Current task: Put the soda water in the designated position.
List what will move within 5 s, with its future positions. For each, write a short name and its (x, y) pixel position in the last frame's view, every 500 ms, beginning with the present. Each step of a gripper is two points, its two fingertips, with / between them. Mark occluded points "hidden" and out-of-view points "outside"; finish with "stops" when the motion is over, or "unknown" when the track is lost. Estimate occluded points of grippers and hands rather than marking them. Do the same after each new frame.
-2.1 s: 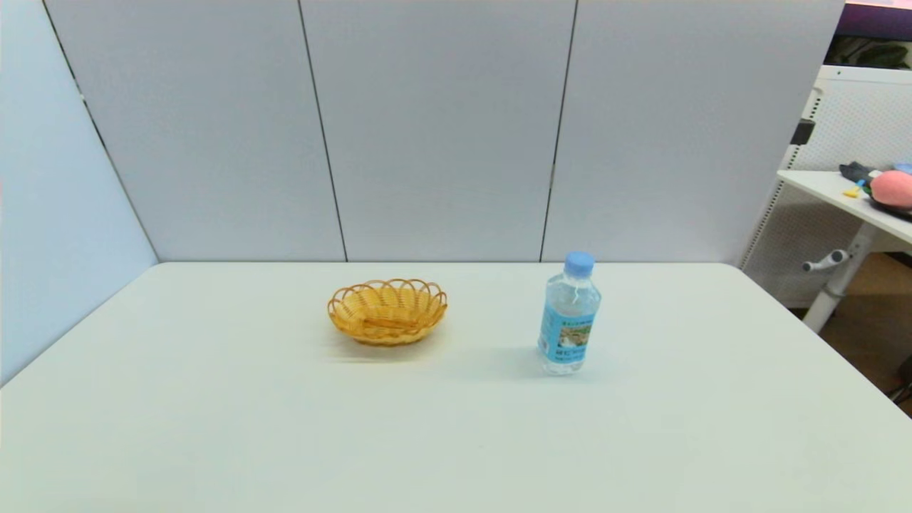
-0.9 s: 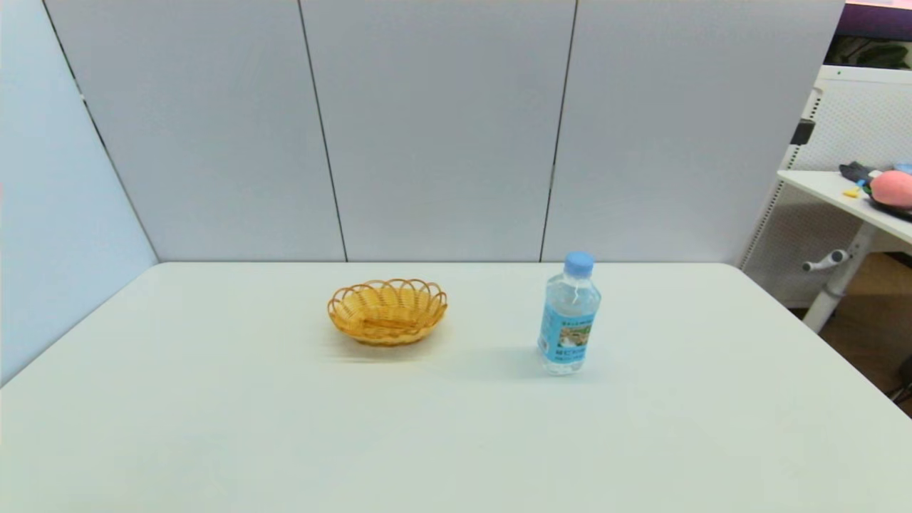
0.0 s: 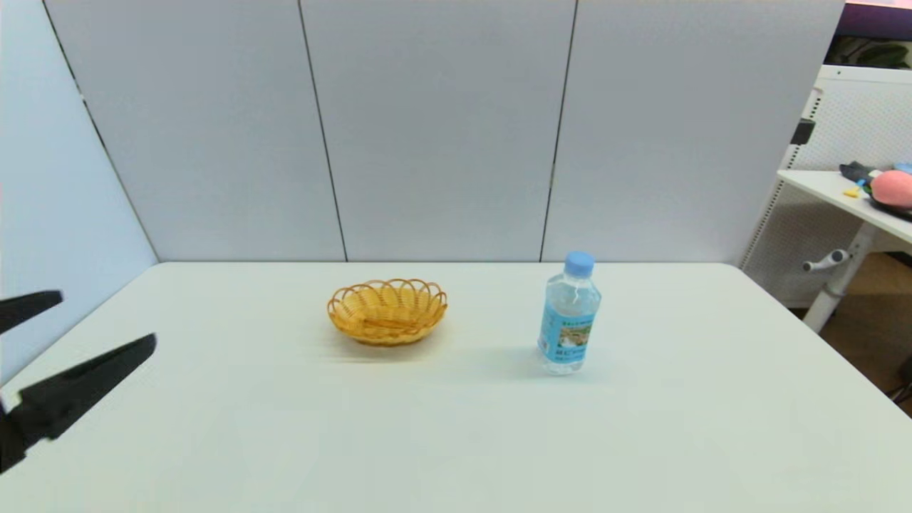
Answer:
robot's left gripper: (79, 281)/(180, 324) (334, 233)/(394, 276) (457, 278)/(508, 331) (507, 276)/(557, 329) (536, 281)/(588, 335) (562, 278)/(617, 333) (568, 276)/(623, 329) (569, 275)/(622, 327) (571, 271)/(623, 321) stops

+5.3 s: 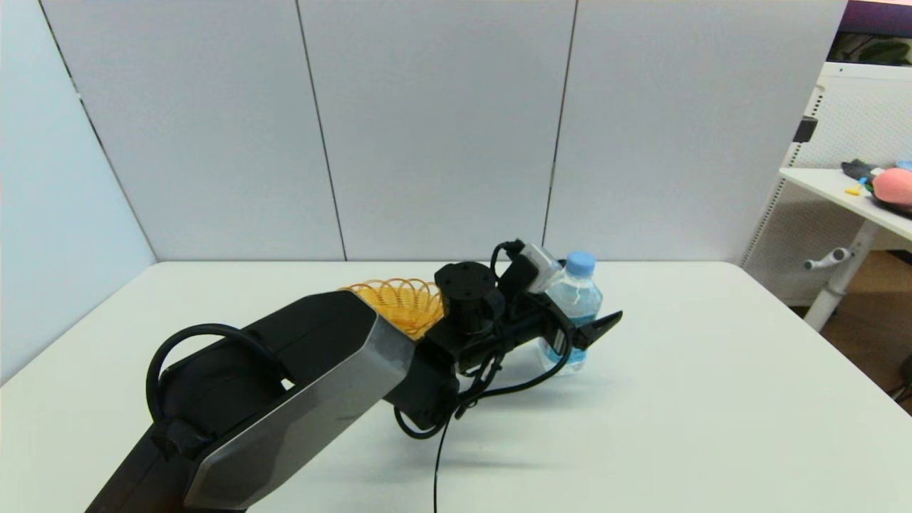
clear water bottle with blue cap and label: (569, 316) (570, 312) (559, 301) (538, 282) (487, 282) (408, 297) (356, 305) (352, 308) (354, 317) (359, 328) (361, 332)
robot's left gripper: (575, 266)/(627, 316) (582, 275)/(620, 311) (587, 282)/(613, 306) (576, 250)/(602, 273) (489, 259)/(515, 280) (406, 275)/(430, 295) (372, 276)/(397, 294) (368, 277)/(393, 295) (372, 286)/(396, 305) (376, 298)/(400, 316) (378, 303)/(401, 321)

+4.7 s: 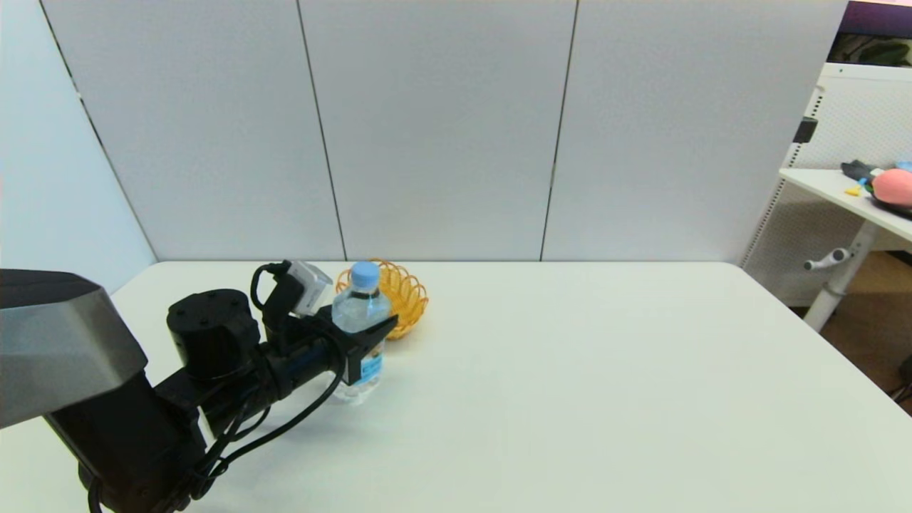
robot's left gripper: (377, 301)/(400, 318) (376, 307)/(400, 325) (375, 310)/(398, 328) (375, 303)/(399, 320) (371, 301)/(404, 326) (360, 299)/(404, 332) (310, 268)/(367, 312) (152, 254)/(231, 300) outside/(75, 384) outside outside

